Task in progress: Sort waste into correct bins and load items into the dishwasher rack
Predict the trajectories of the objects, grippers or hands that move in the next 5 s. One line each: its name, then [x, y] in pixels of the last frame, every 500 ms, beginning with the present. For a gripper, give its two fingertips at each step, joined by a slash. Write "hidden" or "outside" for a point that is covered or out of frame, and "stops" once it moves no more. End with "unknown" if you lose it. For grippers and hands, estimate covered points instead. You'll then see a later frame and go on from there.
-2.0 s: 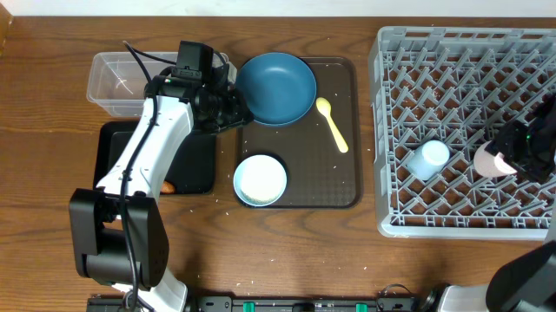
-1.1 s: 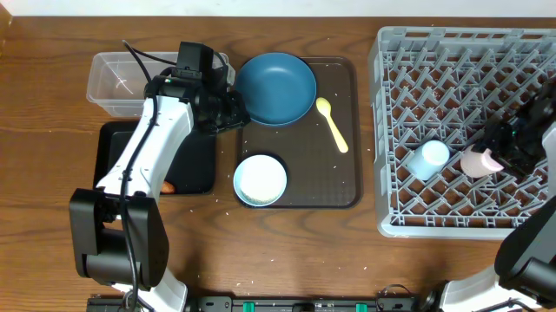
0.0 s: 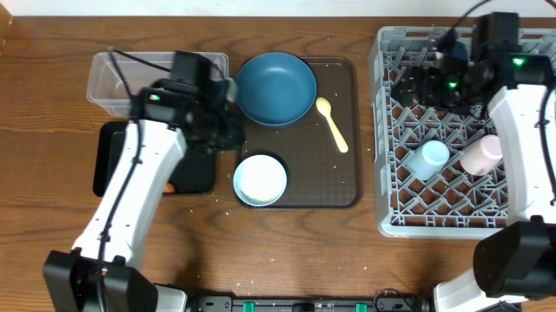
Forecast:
small light blue bowl: [260, 180] [260, 180] [260, 180] [260, 180] [257, 174] [245, 155] [190, 148] [171, 144] [176, 140] [175, 139] [171, 138]
white rice: [261, 179] [261, 179] [261, 179] [261, 179] hidden hidden [165, 151] [166, 151] [167, 152] [165, 159] [165, 166]
robot's left gripper: [237, 137]/[246, 137] [279, 157]/[293, 161] [277, 172]/[291, 177] [279, 175]/[289, 178] [282, 179]/[283, 179] [272, 155]/[273, 155] [199, 132]/[200, 132] [191, 131]/[192, 131] [181, 124]/[181, 124] [172, 131]/[172, 131] [166, 125]/[166, 125]
robot's right gripper: [392, 92]/[430, 100] [397, 92]/[438, 101] [398, 95]/[440, 103] [399, 97]/[440, 106] stops

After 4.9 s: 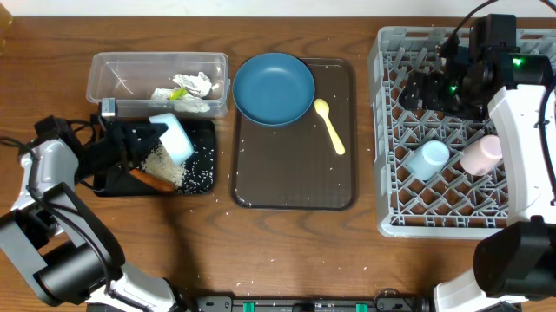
small light blue bowl: [172, 139] [169, 138] [166, 137] [163, 136] [171, 132] [226, 144] [267, 157] [279, 163] stops
robot's left gripper: [166, 127]/[166, 126] [162, 125]/[162, 124] [155, 123]/[154, 123] [152, 124]/[152, 124] [155, 121]/[154, 120] [245, 137]/[245, 137] [305, 174]/[306, 175] [299, 172]/[308, 178] [237, 124]/[259, 125] [181, 134]/[203, 128] [181, 135]/[203, 128]
robot's right gripper: [401, 99]/[443, 106] [401, 101]/[443, 108] [401, 101]/[443, 108] [401, 101]/[443, 108] [401, 101]/[443, 107] [401, 100]/[443, 106] [401, 100]/[443, 107] [401, 100]/[443, 106] [356, 95]/[393, 95] [299, 132]/[323, 130] [301, 148]/[314, 148]

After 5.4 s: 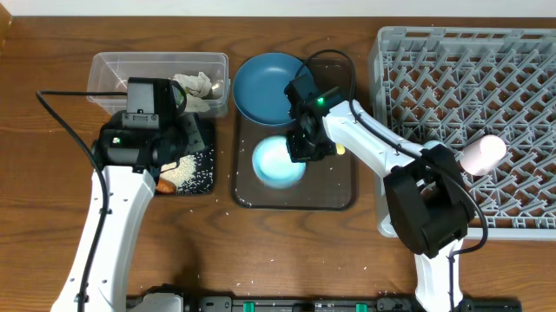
small light blue bowl: [279, 162] [339, 111] [401, 59] [461, 26] [458, 55] [441, 64] [426, 75] [420, 82] stops
robot's right gripper: [301, 158]/[301, 158] [330, 130]/[330, 130] [454, 61]/[454, 61] [477, 32]/[477, 32] [469, 45]/[469, 45] [447, 52]/[451, 49] [397, 59]/[416, 41] [343, 58]/[383, 38] [304, 75]/[332, 77] [309, 96]/[322, 99] [311, 102]/[312, 102]

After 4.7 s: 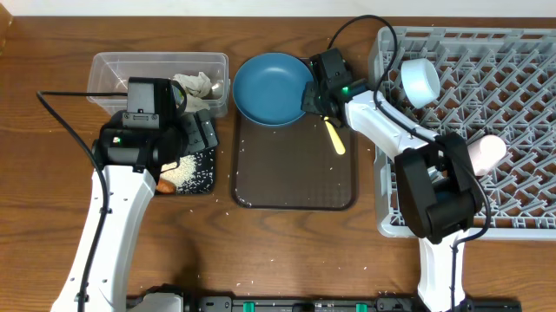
dark blue plate: [274, 88] [271, 99] [291, 86] [364, 31] hidden [531, 51] [527, 58] [525, 62] [527, 57] [532, 55] [528, 58]
robot's right gripper: [310, 99]/[319, 101] [309, 103]/[309, 103] [327, 85]/[327, 85] [471, 32]/[471, 32] outside outside outside outside outside outside [520, 25]/[525, 22]

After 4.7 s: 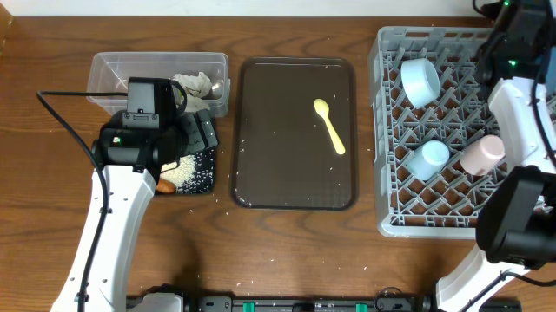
dark blue plate: [534, 55] [524, 60] [518, 62] stops
yellow spoon: [329, 126] [329, 126] [329, 126] [329, 126] [329, 126] [329, 126] [329, 126] [329, 126] [357, 117] [384, 109] [406, 105]
robot's right gripper: [554, 27]/[554, 27] [497, 28]/[510, 16] [485, 37]/[522, 18] [402, 53]/[444, 40] [315, 72]/[348, 62] [306, 110]/[327, 106] [310, 111]/[331, 107] [313, 110]/[328, 107] [319, 111]/[320, 111] [325, 111]/[325, 111] [402, 83]/[402, 83]

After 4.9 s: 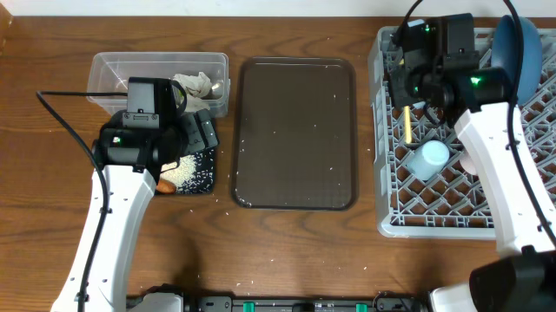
yellow spoon: [406, 102] [408, 116] [408, 128] [398, 137] [393, 142] stops
robot's right gripper: [397, 79]/[398, 79] [405, 101]/[405, 101] [400, 103]/[407, 101] [385, 104]/[412, 99] [399, 101]/[453, 89] [462, 145]/[534, 144] [431, 149]/[491, 148] [404, 175]/[453, 171] [401, 178]/[448, 175] stops

